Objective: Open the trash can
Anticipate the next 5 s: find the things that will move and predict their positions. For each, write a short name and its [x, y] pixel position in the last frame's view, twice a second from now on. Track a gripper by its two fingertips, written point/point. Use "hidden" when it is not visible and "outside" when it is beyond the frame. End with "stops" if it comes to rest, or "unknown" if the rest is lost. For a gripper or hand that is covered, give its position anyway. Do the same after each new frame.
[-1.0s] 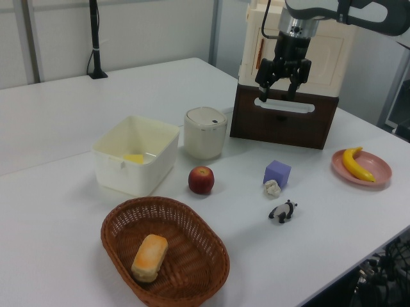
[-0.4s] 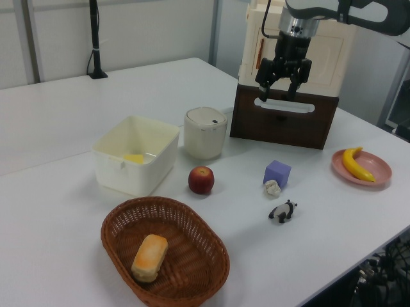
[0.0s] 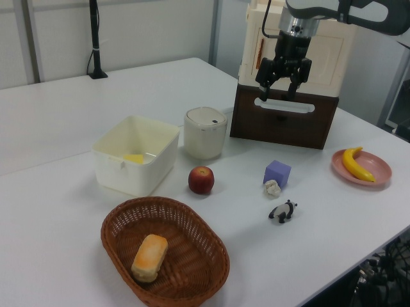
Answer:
gripper: [289, 98]/[264, 100] [286, 98]/[261, 100] [286, 99]/[261, 101] [281, 102]/[264, 104] [267, 101]/[267, 101] [242, 97]/[242, 97] [228, 100]/[228, 100] [221, 105]/[221, 105] [217, 111]/[217, 111] [215, 115]/[215, 115] [214, 117]/[213, 117]

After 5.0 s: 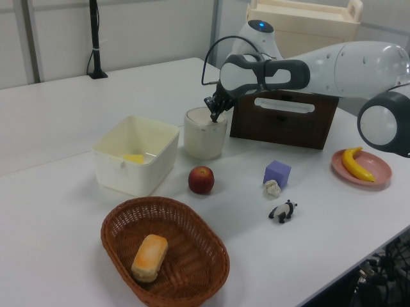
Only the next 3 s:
small white trash can: [205, 133] [205, 133] [205, 133] [205, 133] [205, 130] [204, 126] [204, 125]
gripper: [214, 118]/[213, 118] [215, 116]/[215, 116] [215, 119]/[215, 119] [215, 119]/[215, 119] [214, 115]/[214, 116] [236, 85]/[235, 85] [264, 94]/[253, 95]

